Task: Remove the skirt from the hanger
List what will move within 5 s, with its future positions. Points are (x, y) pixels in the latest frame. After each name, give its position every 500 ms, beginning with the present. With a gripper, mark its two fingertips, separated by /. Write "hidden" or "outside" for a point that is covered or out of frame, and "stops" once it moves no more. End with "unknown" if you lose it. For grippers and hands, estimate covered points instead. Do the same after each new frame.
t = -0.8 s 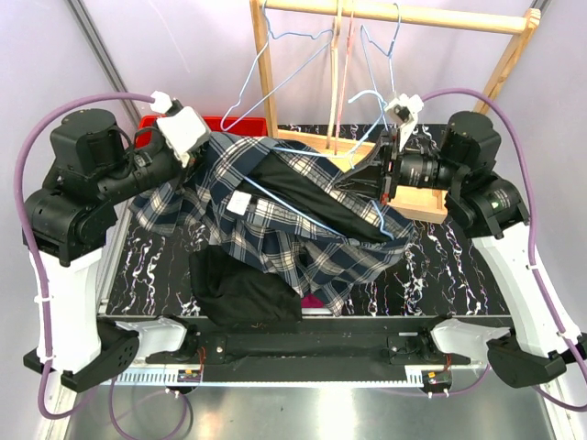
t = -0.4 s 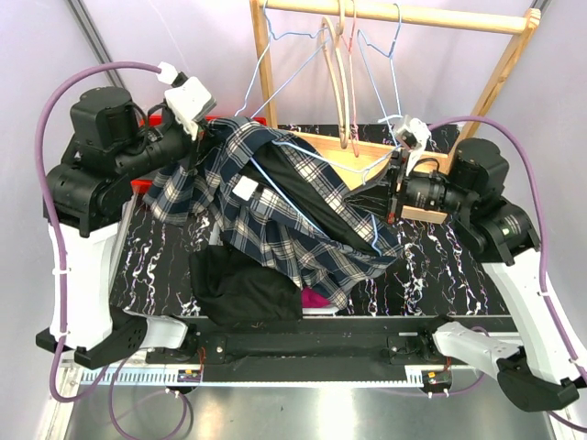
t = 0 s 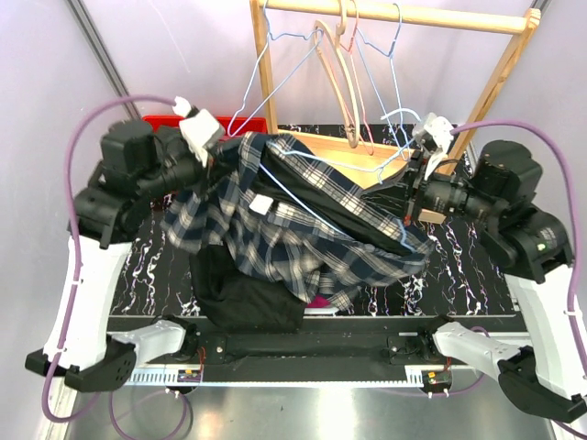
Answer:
navy plaid skirt: (293, 218) (303, 244) (292, 234) (260, 209) (215, 199) (233, 220) (255, 259) (259, 270) stops
light blue wire hanger: (344, 185) (356, 140) (362, 127) (444, 110) (454, 116) (466, 164) (456, 159) (457, 105) (444, 80) (438, 82) (437, 83)
robot's left gripper: (232, 165)/(232, 165) (234, 202)/(234, 202) (263, 191)/(264, 191) (228, 146)/(229, 146) (184, 115)/(185, 115) (221, 141)/(221, 141) (269, 198)/(270, 199) (275, 229)/(275, 229) (272, 231)/(272, 232) (258, 221)/(276, 239) (239, 200)/(262, 222)
robot's right gripper: (364, 192)/(364, 192) (389, 166)/(389, 166) (345, 118)/(345, 118) (426, 83)/(426, 83) (457, 113)/(457, 113) (465, 158)/(465, 158) (462, 164)/(462, 164) (466, 97)/(466, 97) (452, 64)/(452, 64) (440, 77)/(440, 77) (427, 91)/(455, 102)

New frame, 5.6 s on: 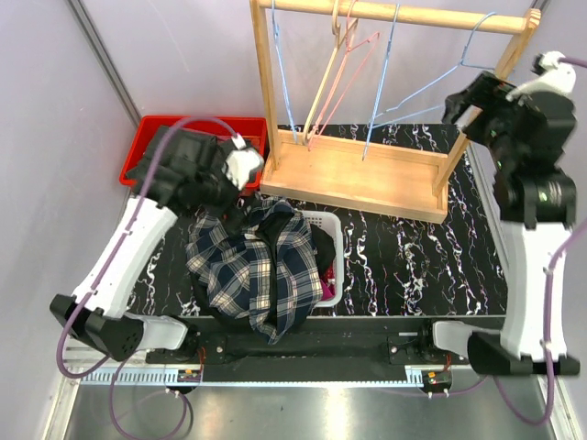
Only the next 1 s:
light blue wire hanger: (436, 81) (454, 90) (454, 92)
robot's left gripper: (226, 199)/(248, 224) (213, 194)/(237, 222) (205, 197)/(235, 212)
robot's right gripper: (450, 99)/(487, 114) (415, 179)/(448, 178) (362, 224)/(390, 221)

